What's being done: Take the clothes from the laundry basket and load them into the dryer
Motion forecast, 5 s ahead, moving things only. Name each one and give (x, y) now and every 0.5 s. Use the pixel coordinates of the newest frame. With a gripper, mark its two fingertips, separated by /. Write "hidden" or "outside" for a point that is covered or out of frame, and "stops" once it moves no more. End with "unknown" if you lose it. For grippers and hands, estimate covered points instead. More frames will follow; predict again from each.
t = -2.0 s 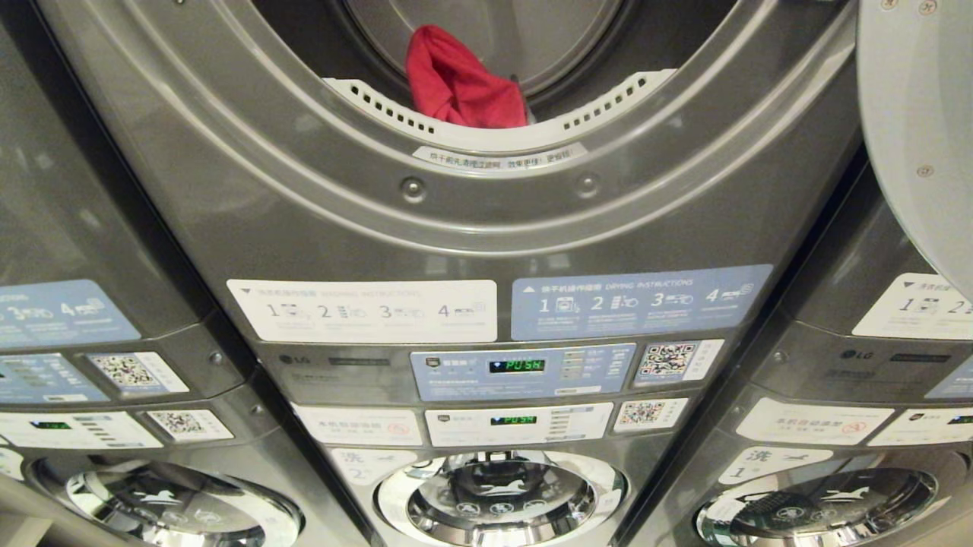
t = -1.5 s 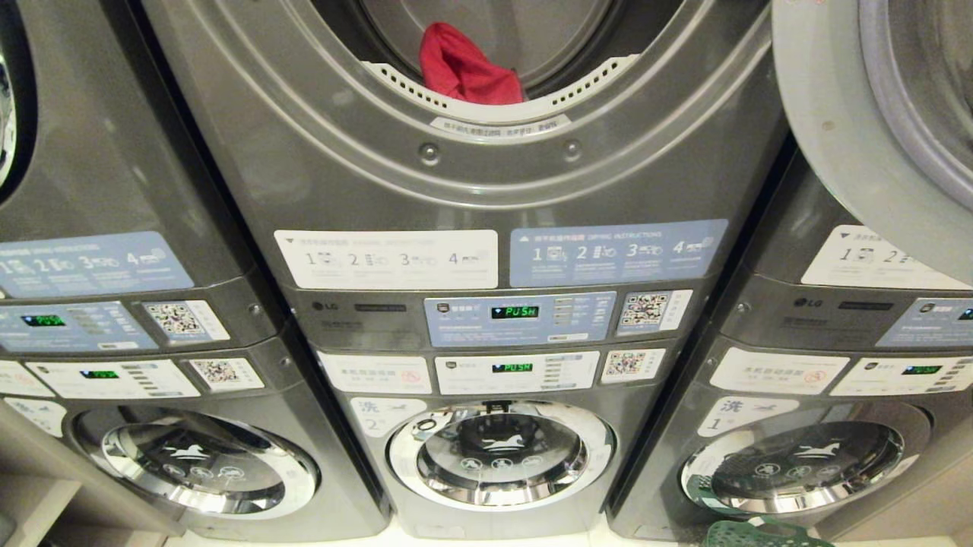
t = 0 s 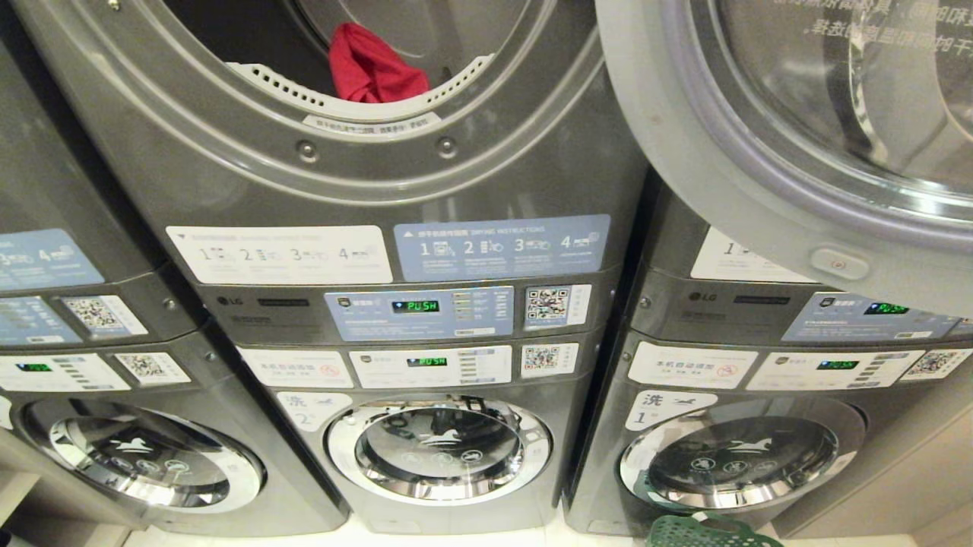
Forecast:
round glass dryer door: (821, 106) (771, 99) (754, 93) (740, 88) (730, 84) (730, 84) (730, 84) (731, 87) (735, 105) (735, 118) (731, 122)
red garment: (372, 71) (316, 71) (313, 94) (315, 118) (319, 140) (325, 152) stops

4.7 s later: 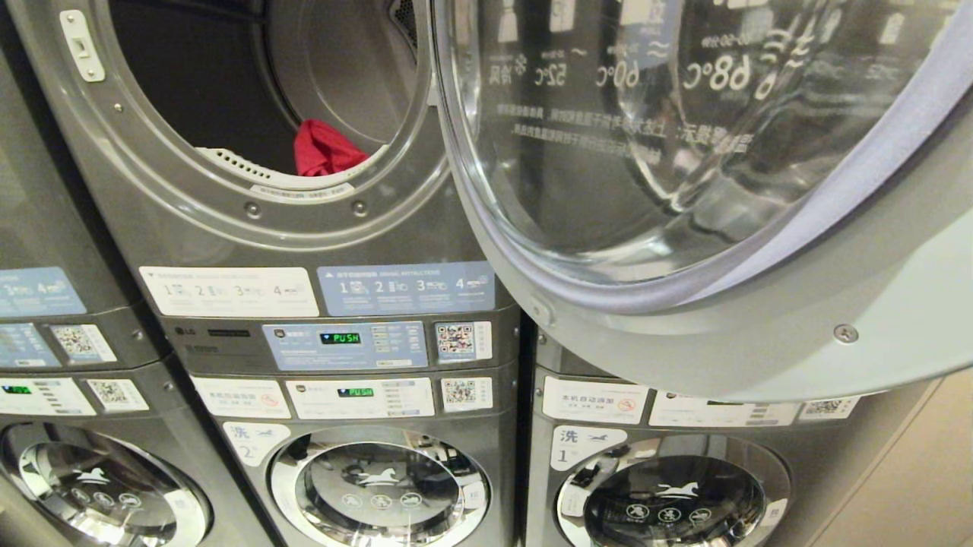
round glass dryer door: (733, 122) (730, 122) (517, 172) (358, 190) (271, 178) (189, 164) (176, 126) (182, 106) stops
robot's right gripper: outside (929, 111)/(926, 110) outside (686, 34)/(684, 35) (442, 59)/(445, 59) (313, 101)/(318, 101) (340, 92)/(344, 92) (484, 148)/(487, 148) (841, 59)/(844, 59) outside outside

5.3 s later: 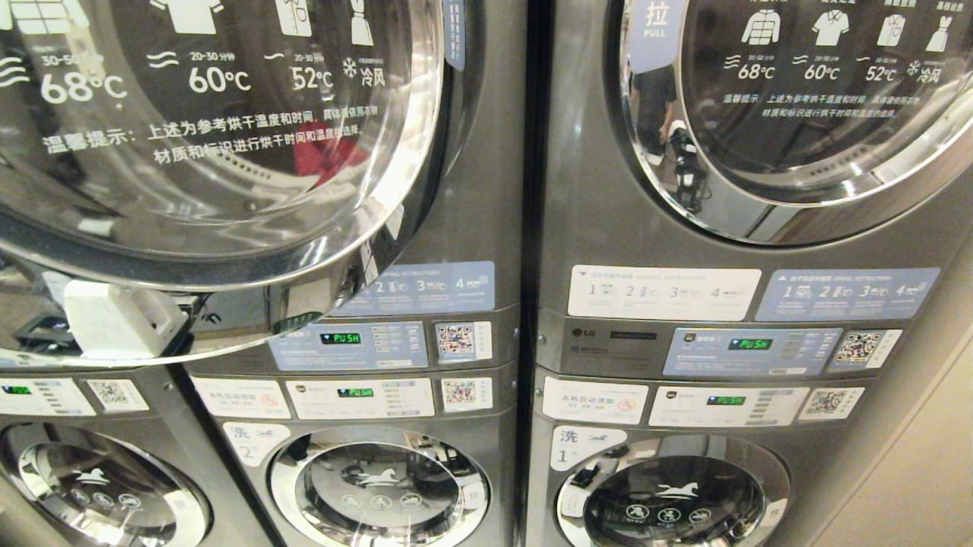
round glass dryer door: (182, 106) (182, 106) (182, 106) (182, 106) (182, 106) (185, 102) (202, 93) (219, 83) (237, 73) (237, 73) (249, 74)
robot's left gripper: outside outside outside outside outside outside outside (77, 170)/(81, 169) (156, 191)/(158, 191) (187, 207)/(189, 207) (219, 204)/(221, 204)

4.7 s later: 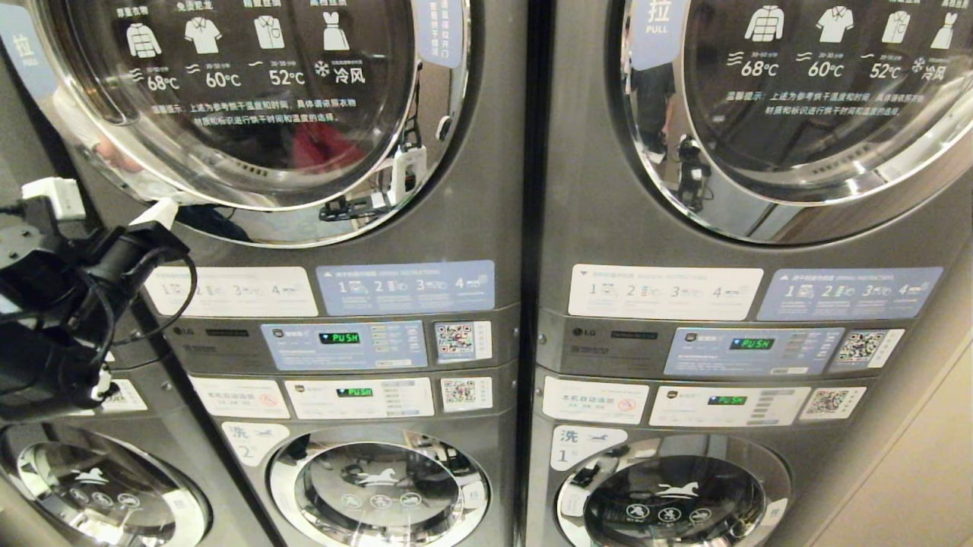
robot's left gripper: (194, 205)/(196, 205) (234, 201)/(236, 201) (261, 199)/(263, 199) (195, 128)/(197, 128) (53, 136)/(57, 135) outside outside (236, 517)/(238, 520) (339, 432)/(341, 433) (374, 360)/(375, 361) (381, 348)/(382, 348)

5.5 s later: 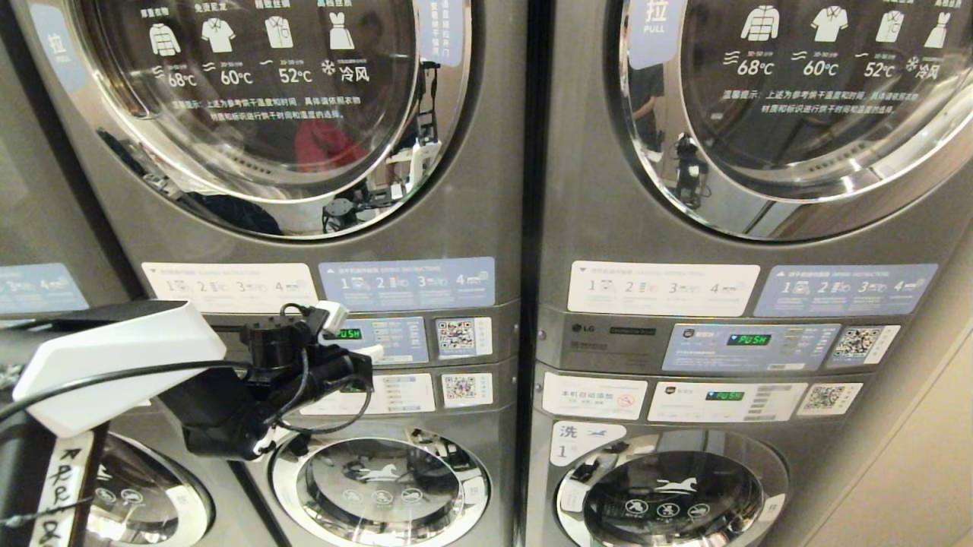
red garment: (327, 146) (327, 146) (327, 146) (327, 146) (327, 146) (327, 146) (327, 146) (327, 146) (327, 146) (327, 146) (230, 130)

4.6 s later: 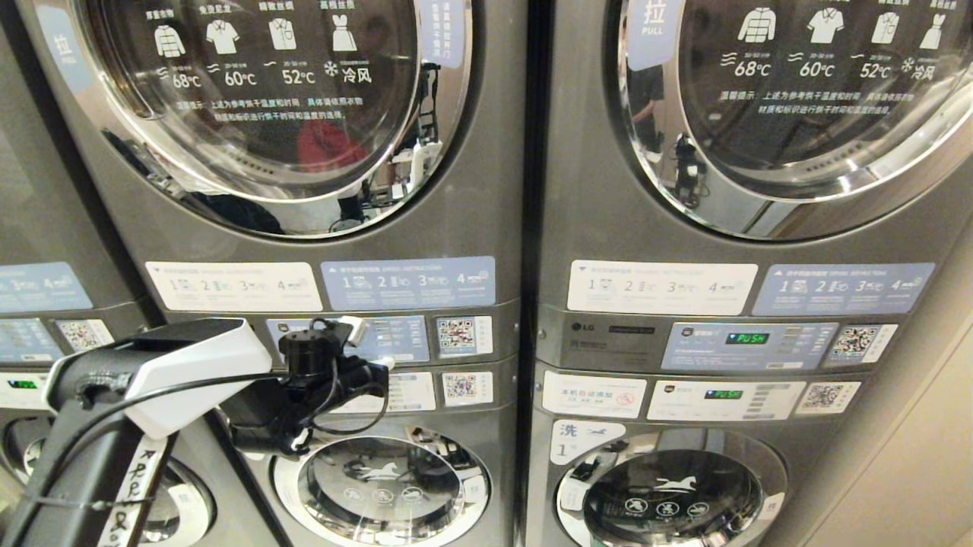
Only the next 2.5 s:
red garment: (327, 146) (206, 126) hidden (216, 131) hidden (281, 152)
robot's left gripper: (401, 359)/(402, 359) (398, 367)/(399, 368) (364, 360)/(366, 360) (252, 449)/(254, 450) (84, 545)/(88, 545) outside

